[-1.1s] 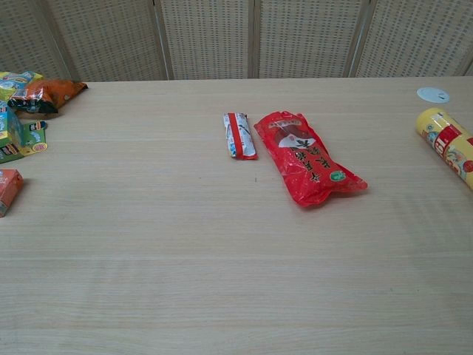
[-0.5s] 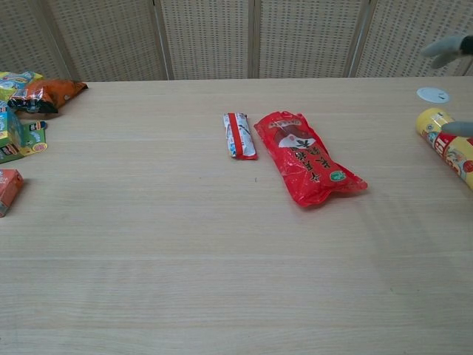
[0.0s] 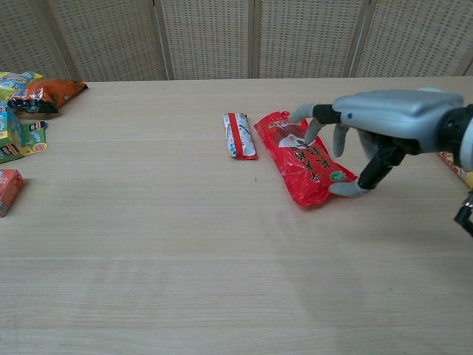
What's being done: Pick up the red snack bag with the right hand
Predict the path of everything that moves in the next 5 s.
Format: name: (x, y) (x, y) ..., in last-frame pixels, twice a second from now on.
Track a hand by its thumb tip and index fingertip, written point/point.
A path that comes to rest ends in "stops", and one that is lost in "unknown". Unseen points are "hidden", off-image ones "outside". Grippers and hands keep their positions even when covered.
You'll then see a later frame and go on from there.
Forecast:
red snack bag: (305, 158) (305, 158) (305, 158) (315, 151) (330, 139) (337, 135) (337, 135) (337, 135) (337, 135) (337, 135) (341, 144)
five-fingered robot hand: (330, 189)/(290, 120) (279, 214)/(242, 152) (279, 212)/(249, 158) (306, 201)/(279, 154) (345, 183)/(319, 143) (356, 163)/(330, 118) (319, 141)/(316, 98) (311, 145)/(311, 104) (310, 149)/(310, 109) (319, 159)/(306, 113) (316, 156)/(301, 110)

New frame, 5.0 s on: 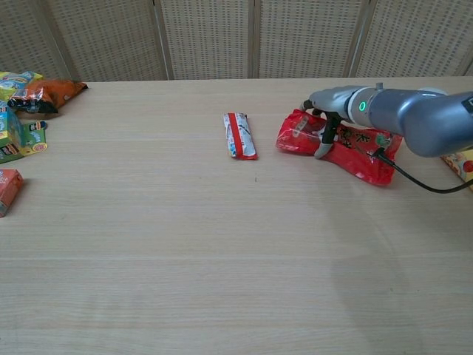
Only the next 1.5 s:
red snack bag: (341, 144) (336, 131) (328, 71) (328, 28)
five-fingered robot hand: (316, 156)/(301, 110) (308, 136)/(296, 93) (294, 74)/(283, 30) (286, 24)/(279, 0)

